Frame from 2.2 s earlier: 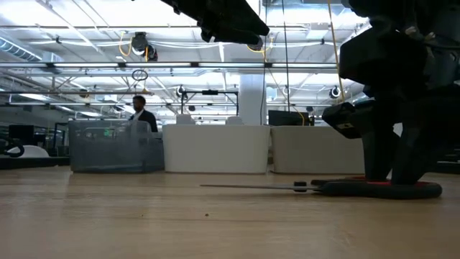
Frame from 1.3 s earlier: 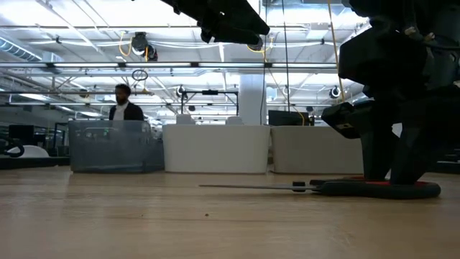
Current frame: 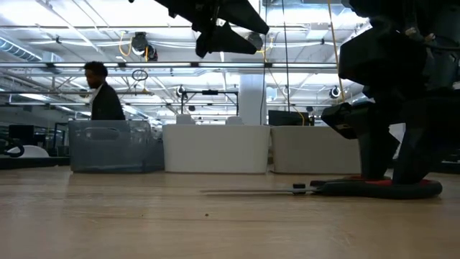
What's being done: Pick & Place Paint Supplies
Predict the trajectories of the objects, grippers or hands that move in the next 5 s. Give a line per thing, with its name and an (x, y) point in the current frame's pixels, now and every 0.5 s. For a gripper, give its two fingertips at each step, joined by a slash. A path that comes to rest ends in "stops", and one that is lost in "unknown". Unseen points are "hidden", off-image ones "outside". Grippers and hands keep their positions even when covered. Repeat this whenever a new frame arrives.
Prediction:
red scissors with grey trim: hidden hidden hidden hidden hidden hidden hidden (309, 116) (316, 91) (310, 33) (323, 16)
robot's left gripper: (257, 51)/(268, 32) (257, 53)/(265, 30) (244, 64)/(246, 34) (238, 68)/(238, 37) (238, 67)/(238, 38) (238, 68)/(239, 40) (238, 68)/(240, 40) (238, 69)/(239, 41) (238, 68)/(240, 40) (242, 62)/(252, 38) (267, 6)/outside
robot's right gripper: (388, 211)/(365, 205) (397, 210)/(361, 202) (400, 187)/(359, 185) (303, 69)/(298, 70) (284, 124)/(285, 121) (285, 142)/(285, 139) (284, 139)/(284, 139) (278, 107)/(278, 107) (285, 76)/(285, 76) outside outside

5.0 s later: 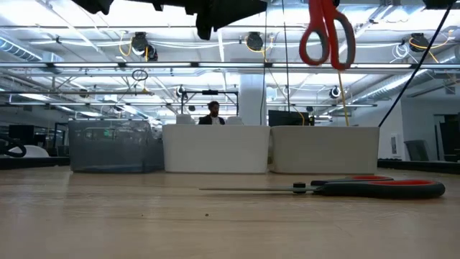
red scissors with grey trim: (323, 16) (317, 34) (320, 51) (315, 66) (308, 66) (294, 25) hidden hidden hidden hidden hidden
robot's left gripper: (267, 6)/outside outside (272, 3)/outside (273, 7)/outside (275, 7)/(275, 6) outside outside outside outside outside outside
robot's right gripper: outside outside (285, 2)/(285, 2) (276, 29)/(276, 29) (275, 34)/(275, 34) (301, 32)/(292, 43) outside/(289, 17) outside outside outside outside

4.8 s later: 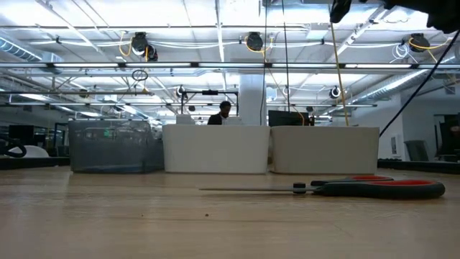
red scissors with grey trim: hidden hidden hidden (304, 32) (324, 75) (332, 101) (339, 126) hidden hidden hidden hidden
robot's left gripper: outside outside outside (210, 16)/(220, 6) (209, 20)/(219, 9) (209, 19)/(219, 8) (210, 19)/(219, 8) (209, 20)/(219, 8) (209, 20)/(219, 8) (211, 21)/(220, 8) (210, 25)/(219, 12)
robot's right gripper: outside outside outside (319, 20)/(319, 20) (341, 66)/(342, 67) (335, 89)/(336, 90) (335, 108)/(338, 111) (317, 82)/(321, 91) (337, 5)/(320, 29) (383, 102)/(349, 107) (382, 175)/(355, 170)

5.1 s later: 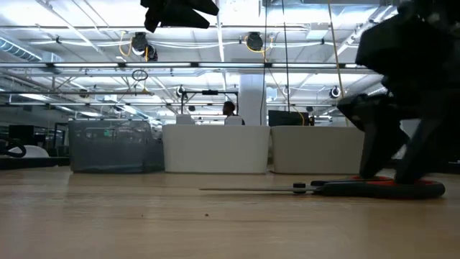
black scissors with red trim: (339, 188) (340, 189) (326, 106) (313, 47) (331, 1) hidden hidden hidden hidden (303, 13) (308, 42)
robot's left gripper: (210, 25)/(219, 12) (210, 25)/(219, 12) (210, 26)/(219, 12) (210, 26)/(219, 12) (210, 27)/(219, 13) (210, 31)/(220, 18) stops
robot's right gripper: (391, 191)/(362, 184) (386, 221)/(369, 214) (361, 140)/(352, 139) (331, 61)/(330, 62) outside/(329, 3) outside outside outside outside outside/(298, 5) (311, 55)/(313, 53)

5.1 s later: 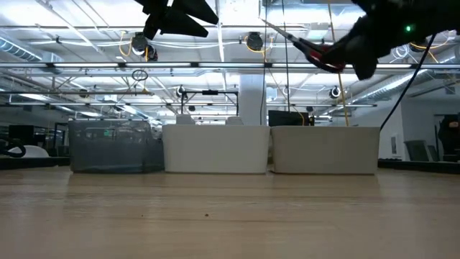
black scissors with red trim: (309, 48) (325, 64) (341, 80) (356, 96) (350, 110) (343, 124) (338, 135) stops
robot's left gripper: (209, 34)/(219, 21) (209, 34)/(219, 21) (209, 35)/(218, 23) (209, 38)/(219, 26) (215, 46)/(226, 34) (217, 44)/(226, 33) (166, 3)/outside (107, 42)/(98, 30) (98, 35)/(81, 19) (90, 36)/(69, 21) (90, 37)/(69, 21)
robot's right gripper: (320, 62)/(322, 59) (324, 33)/(326, 29) (289, 22)/(287, 24) (364, 98)/(359, 97) (366, 118)/(361, 118) (342, 126)/(331, 123) (341, 80)/(333, 79) (365, 33)/(359, 46) (360, 64)/(354, 73) (357, 80)/(351, 87) (354, 88)/(348, 93)

